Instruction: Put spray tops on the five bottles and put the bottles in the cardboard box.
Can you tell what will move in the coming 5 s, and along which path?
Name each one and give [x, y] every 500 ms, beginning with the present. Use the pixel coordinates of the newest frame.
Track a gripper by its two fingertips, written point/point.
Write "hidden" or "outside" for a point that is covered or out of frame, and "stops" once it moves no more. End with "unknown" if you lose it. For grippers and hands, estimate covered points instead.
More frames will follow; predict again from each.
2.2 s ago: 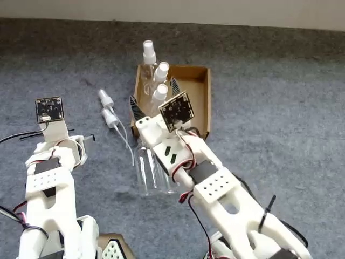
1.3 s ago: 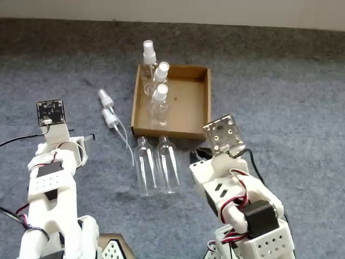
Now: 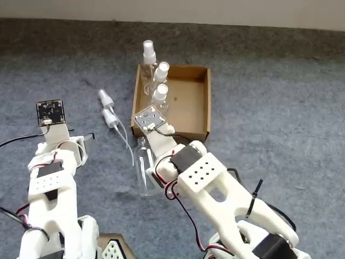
clear plastic bottle: [168, 166] hidden hidden [167, 168] [168, 171] [177, 175] [195, 181] [220, 167] [245, 153] [266, 141] [267, 142]
right gripper: [157, 174]/[175, 159] [156, 177]/[177, 162] [160, 178]/[181, 165] [163, 180]/[183, 168] [166, 183]/[184, 170] [177, 189]/[193, 175] [195, 193]/[211, 180] [218, 178]/[235, 166] [241, 163]/[259, 152] [260, 153]/[280, 141] [259, 152]/[281, 139]

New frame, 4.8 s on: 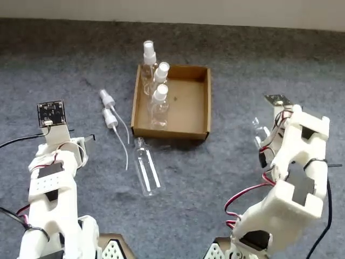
clear plastic bottle: [266, 142] [269, 142] [267, 137] [270, 135] [273, 133] [271, 132] [267, 131] [267, 131] [267, 131] [267, 131] hidden
white spray top with tube: [115, 131] [115, 131] [115, 131] [115, 131] [115, 131] [115, 131] [115, 131] [117, 133] [112, 137] [99, 136] [81, 120]
left gripper: [62, 131]/[94, 136] [62, 131]/[94, 136] [62, 131]/[94, 136] [62, 131]/[94, 136] [62, 131]/[94, 136] [65, 124]/[95, 125] [71, 112]/[96, 106] [87, 119]/[109, 113] [96, 123]/[111, 119] [89, 118]/[100, 115] [67, 95]/[82, 92]
right gripper: [262, 159]/[282, 145] [254, 141]/[279, 131] [254, 137]/[277, 127] [257, 133]/[280, 124] [260, 129]/[283, 121] [258, 127]/[282, 119] [254, 127]/[278, 119] [254, 127]/[278, 119] [254, 127]/[278, 119] [255, 121]/[279, 113] [238, 114]/[264, 105]

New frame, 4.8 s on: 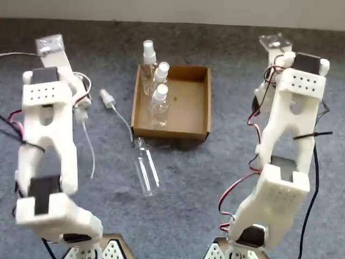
clear plastic bottle: hidden [227, 127] [189, 144] [181, 151] [181, 152] [181, 152] [181, 152] [183, 151] [189, 148] stops
white spray top with tube: [85, 128] [74, 108] [104, 67] [165, 76] [180, 84] [181, 89] [184, 94] [188, 102] [184, 116] [186, 127] [186, 125]
left gripper: [73, 108]/[85, 105] [57, 77]/[76, 73] [81, 41]/[107, 40] [153, 47]/[178, 51] [173, 53]/[196, 58] [175, 57]/[198, 63] [180, 61]/[202, 67] [184, 70]/[204, 77] [175, 87]/[194, 93] [180, 100]/[198, 108] [178, 98]/[196, 106]
right gripper: [256, 112]/[281, 105] [211, 117]/[239, 106] [174, 142]/[200, 127] [168, 150]/[194, 136] [168, 151]/[194, 138] [168, 151]/[194, 138] [167, 151]/[194, 138] [169, 150]/[196, 137] [176, 144]/[204, 134] stops

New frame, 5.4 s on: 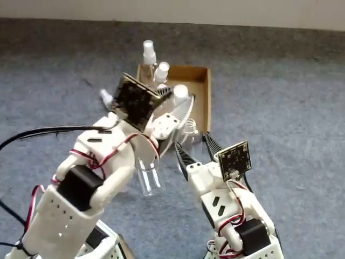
clear plastic bottle: [189, 148] [189, 148] [189, 148] [189, 148] [189, 148] [189, 148] [189, 148] [197, 133] [198, 116] [188, 115] [181, 126]
white spray top with tube: [184, 116] [184, 119] [189, 124] [189, 124] [189, 125] hidden [189, 128] [201, 115] [204, 96] [191, 91] [180, 100]
left gripper: [172, 88]/[194, 96] [175, 91]/[195, 99] [178, 90]/[206, 106] [178, 89]/[206, 104] [178, 88]/[205, 103] [192, 98]/[218, 113] [168, 77]/[195, 85] [82, 106]/[106, 107] [85, 114]/[111, 116] [112, 121]/[143, 135] [141, 126]/[174, 153]
right gripper: [176, 142]/[205, 133] [176, 143]/[205, 133] [176, 144]/[205, 133] [176, 144]/[205, 133] [176, 144]/[205, 134] [177, 144]/[205, 134] [176, 142]/[205, 133] [186, 126]/[215, 119] [186, 108]/[217, 103] [175, 107]/[206, 98] [166, 120]/[197, 105]

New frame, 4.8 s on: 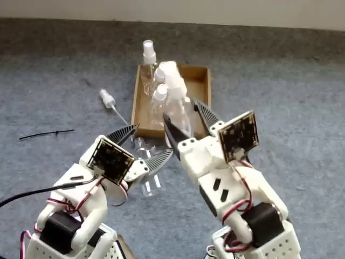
clear plastic bottle: [178, 120] [186, 133] [193, 114] [197, 71] [197, 66] [195, 72] [195, 71] [195, 68] [195, 67] [195, 68] [195, 73]
white spray top with tube: [177, 93] [184, 110] [198, 96] [201, 50] [199, 46] [197, 54] [197, 53] [197, 50] [197, 49] [197, 50] [196, 57]
left gripper: [138, 125]/[172, 150] [147, 127]/[177, 157] [139, 126]/[174, 152] [109, 128]/[149, 147] [99, 128]/[140, 143] [95, 127]/[135, 140] stops
right gripper: [164, 114]/[195, 100] [169, 128]/[200, 112] [179, 108]/[213, 98] [183, 63]/[214, 57] [184, 58]/[212, 54] [184, 64]/[209, 61] [184, 62]/[209, 59] [183, 59]/[209, 56] [183, 58]/[209, 55] [183, 59]/[208, 56] [183, 66]/[207, 62]

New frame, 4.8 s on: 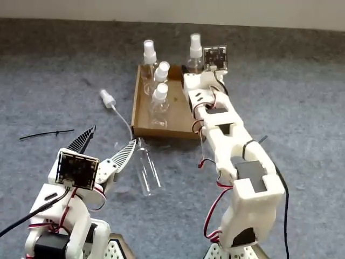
white spray top with tube: [196, 57] [196, 57] [197, 57] [200, 58] [202, 58] [204, 59] [204, 59] [202, 59] [194, 62] stops
left gripper: [95, 127]/[135, 140] [95, 127]/[135, 140] [95, 127]/[135, 140] [95, 127]/[135, 140] [95, 127]/[135, 140] [95, 127]/[135, 140] [95, 127]/[135, 140] [95, 127]/[135, 140] [95, 127]/[135, 140] [94, 127]/[135, 140] [87, 127]/[130, 137]
right gripper: [183, 66]/[207, 62] [183, 66]/[207, 62] [184, 66]/[208, 62] [186, 66]/[211, 63] [188, 67]/[213, 64] [188, 71]/[214, 66] [188, 72]/[214, 66] [187, 66]/[214, 60] [185, 57]/[213, 52] [183, 52]/[213, 48] [167, 66]/[201, 60]

